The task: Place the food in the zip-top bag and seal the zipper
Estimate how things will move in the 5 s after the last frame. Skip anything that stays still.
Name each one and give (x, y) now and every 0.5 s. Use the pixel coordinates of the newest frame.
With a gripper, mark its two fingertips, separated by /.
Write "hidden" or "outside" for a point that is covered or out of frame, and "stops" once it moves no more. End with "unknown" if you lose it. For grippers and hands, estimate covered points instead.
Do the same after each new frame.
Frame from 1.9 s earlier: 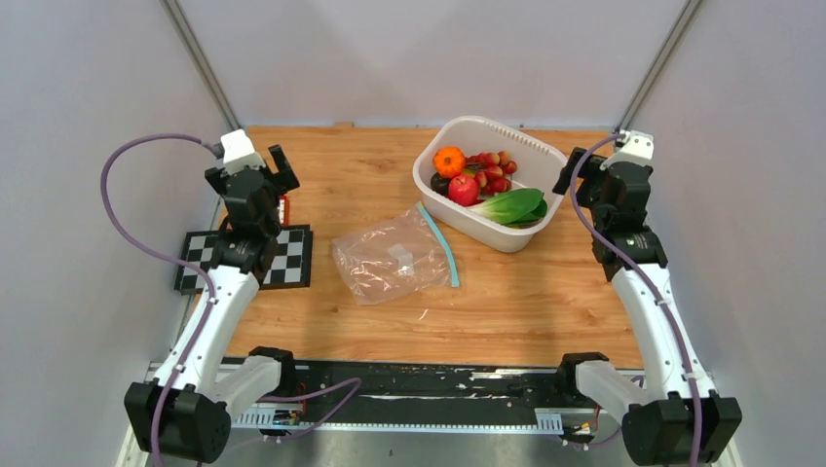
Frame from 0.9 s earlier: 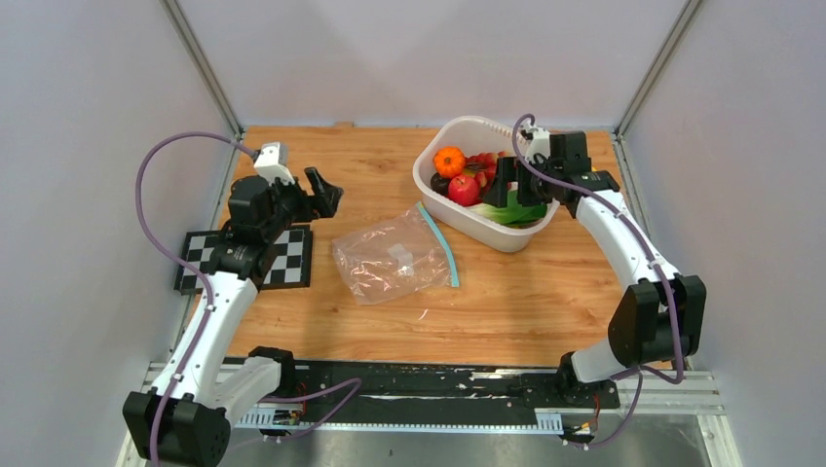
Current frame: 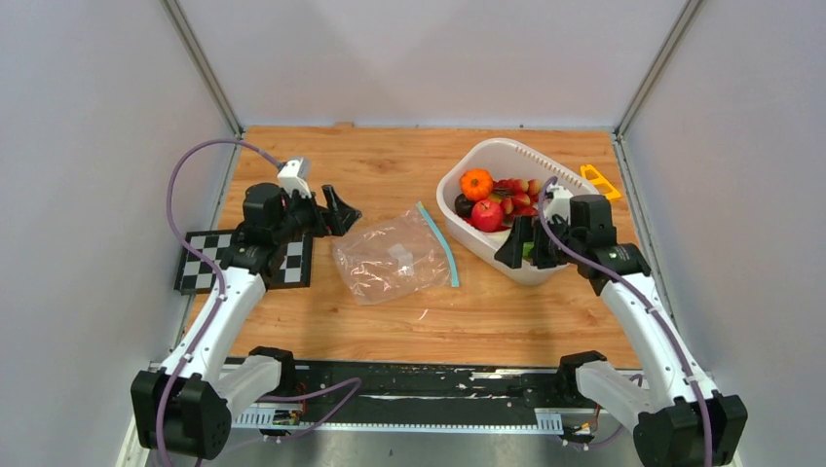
robot's left gripper: (331, 212)/(359, 212) (331, 222)/(359, 223) (331, 229)/(358, 230) (329, 265)/(357, 261) (336, 270)/(353, 267) (334, 273)/(344, 271) (333, 273)/(343, 272) (334, 273)/(343, 272) (336, 274)/(345, 272) (331, 273)/(352, 270) (314, 237)/(347, 234)
robot's right gripper: (495, 256)/(526, 253) (430, 281)/(448, 270) (441, 277)/(461, 271) (430, 266)/(452, 264) (423, 272)/(440, 269) (430, 272)/(446, 269) (425, 275)/(432, 274) (423, 272)/(430, 270) (422, 273)/(424, 272) (426, 269)/(427, 269) (430, 269)/(431, 268)

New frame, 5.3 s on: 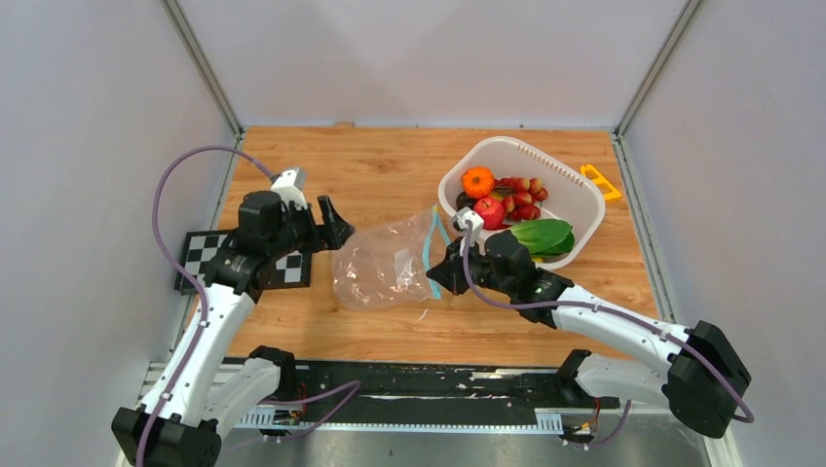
robot's left gripper: (324, 232)/(354, 229) (383, 237)/(411, 240) (403, 237)/(429, 242) (413, 242)/(428, 245) (418, 245)/(418, 245) (412, 241)/(412, 241) (412, 242)/(412, 242) (410, 242)/(410, 242) (401, 241)/(416, 245) (396, 238)/(425, 254) (386, 242)/(398, 248)
robot's right gripper: (427, 274)/(428, 273) (424, 278)/(425, 277) (421, 280)/(422, 279) (422, 277)/(423, 276) (422, 277)/(423, 275) (439, 262)/(458, 255) (430, 269)/(444, 268) (425, 258)/(439, 259) (428, 257)/(429, 257) (426, 247)/(427, 247) (425, 246)/(426, 246)

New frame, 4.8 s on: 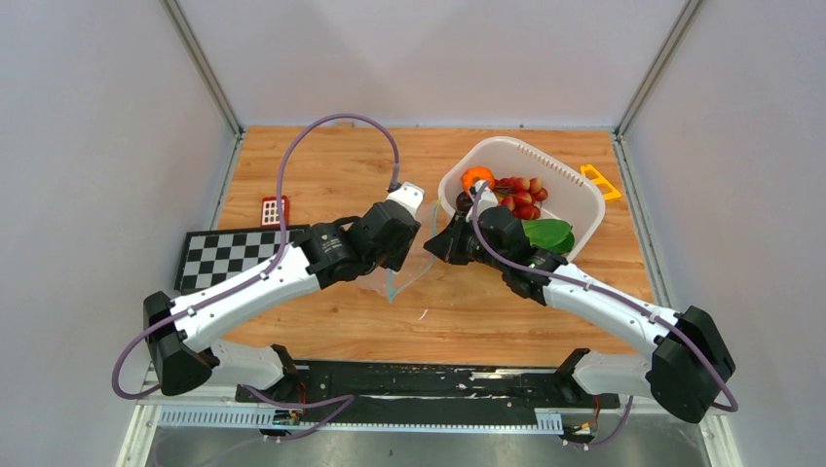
bunch of red lychees: (519, 199) (519, 199) (519, 199) (519, 199) (519, 199) (519, 199) (519, 199) (519, 199) (519, 197) (521, 187) (516, 180)
small orange pumpkin: (478, 182) (478, 182) (478, 182) (478, 182) (478, 182) (478, 182) (478, 182) (478, 182) (477, 182) (472, 186) (463, 201)
robot's left gripper: (385, 241)/(403, 250) (391, 246)/(391, 246) (395, 245)/(395, 245) (381, 241)/(381, 241) (389, 243)/(389, 243) (390, 244)/(390, 244) (388, 243)/(388, 243) (392, 248)/(392, 248) stops
robot's right gripper: (425, 245)/(426, 245) (425, 241)/(426, 241) (415, 231)/(418, 231) (425, 223)/(444, 214) (514, 176)/(536, 185) (512, 175)/(534, 184) (509, 174)/(533, 167) (497, 190)/(507, 172) (503, 191)/(504, 187) (517, 167)/(518, 166) (520, 162)/(521, 161)

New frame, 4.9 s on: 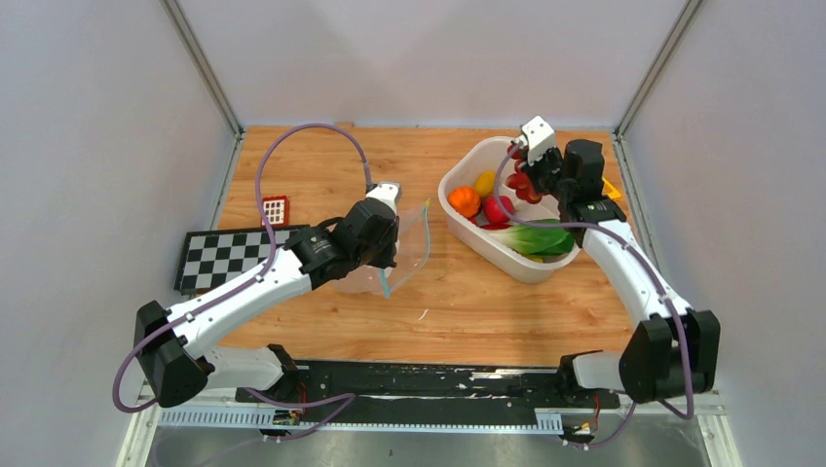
clear zip-top bag with blue zipper: (386, 252) (391, 253) (392, 259) (395, 259) (396, 259) (389, 256) (386, 257) (384, 264) (390, 271) (393, 268) (385, 281)
bunch of red lychees: (527, 175) (483, 194) (441, 222) (433, 228) (443, 228) (442, 246) (437, 254) (434, 247) (436, 236) (440, 221) (433, 252)
robot's left gripper: (395, 251)/(395, 251) (401, 249)/(401, 249) (406, 252)/(406, 252) (411, 246)/(411, 246) (412, 245)/(412, 245) (409, 239)/(409, 239) (409, 238)/(409, 238) (412, 242)/(412, 242) (422, 247)/(422, 247) (424, 251)/(424, 251) (418, 246)/(418, 246)
robot's right gripper: (524, 161)/(525, 160) (493, 178)/(494, 177) (451, 208)/(452, 207) (439, 217)/(440, 216) (455, 216)/(456, 215) (443, 244)/(444, 242) (435, 261)/(435, 260) (430, 238)/(430, 237) (439, 216)/(440, 216) (447, 200)/(448, 201) (438, 250)/(439, 250)

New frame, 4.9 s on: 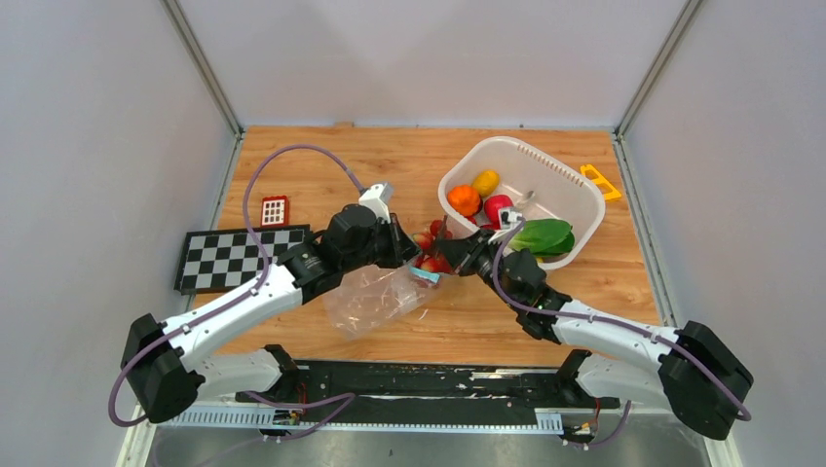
clear zip-top bag with blue zipper: (383, 285) (391, 270) (398, 267) (406, 264) (410, 254) (405, 249) (405, 258) (403, 263) (396, 255) (387, 260) (383, 263)
bunch of red lychees: (434, 249) (433, 260) (430, 268) (429, 266) (427, 250) (424, 245) (413, 262) (405, 272) (401, 264) (381, 272) (370, 276)
robot's left gripper: (421, 250)/(421, 250) (415, 238)/(415, 238) (417, 240)/(417, 240) (423, 239)/(423, 239) (416, 231)/(416, 231) (423, 227)/(423, 227) (399, 225)/(399, 225) (406, 230)/(406, 230) (371, 222)/(371, 222) (365, 231)/(365, 231) (373, 233)/(373, 233)
robot's right gripper: (436, 241)/(437, 240) (436, 258)/(437, 257) (429, 275)/(430, 274) (421, 275)/(422, 274) (427, 250)/(428, 248) (422, 237)/(428, 229) (439, 236)/(459, 212) (437, 264)/(446, 260) (400, 229)/(401, 228) (404, 223)/(408, 221) (428, 204)/(459, 186)

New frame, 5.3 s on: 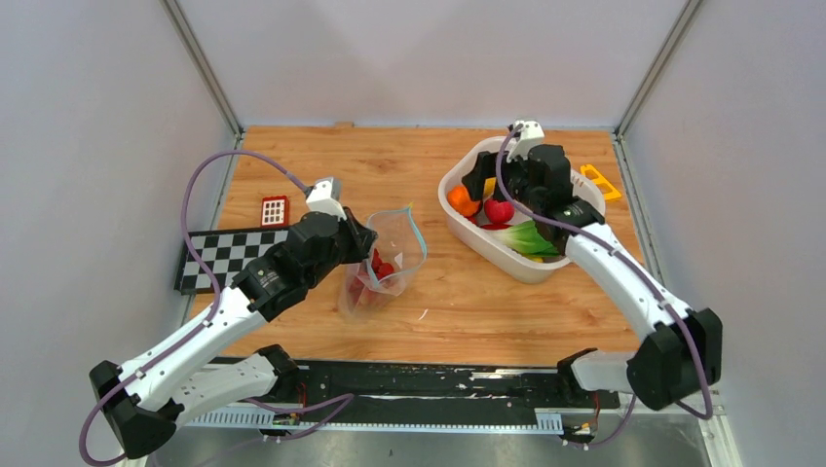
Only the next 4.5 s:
small orange pumpkin: (463, 200) (463, 200) (465, 201) (468, 199) (472, 194) (436, 215) (407, 237) (403, 241) (398, 257) (394, 273)
robot's right gripper: (463, 180)/(497, 174) (461, 190)/(489, 193) (452, 197)/(477, 201) (459, 197)/(482, 200) (467, 190)/(490, 192) (428, 217)/(444, 205) (398, 254)/(412, 229) (397, 256)/(414, 228) (399, 255)/(418, 222) (435, 210)/(464, 193)

